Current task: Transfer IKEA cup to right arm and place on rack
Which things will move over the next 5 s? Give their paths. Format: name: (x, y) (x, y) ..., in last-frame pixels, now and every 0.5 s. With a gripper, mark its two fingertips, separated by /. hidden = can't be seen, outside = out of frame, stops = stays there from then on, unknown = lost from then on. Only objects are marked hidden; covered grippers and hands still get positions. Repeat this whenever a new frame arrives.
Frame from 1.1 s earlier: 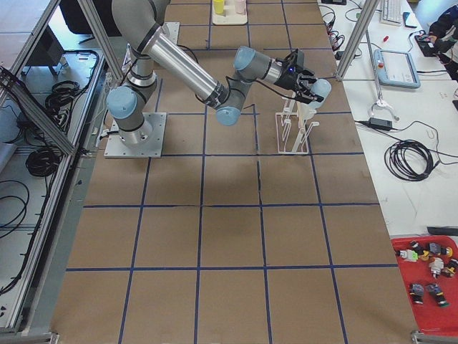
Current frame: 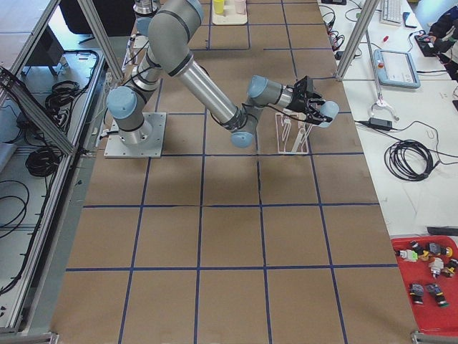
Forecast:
light blue cup: (327, 114) (322, 120) (316, 125) (312, 130) stops
robot's right gripper: (332, 107)/(332, 120) (326, 111)/(326, 124) (321, 111)/(321, 127) (324, 103)/(324, 120) (322, 79)/(324, 97) (303, 62)/(304, 79) (271, 58)/(271, 75) (247, 48)/(246, 63) (237, 40)/(236, 54) stops

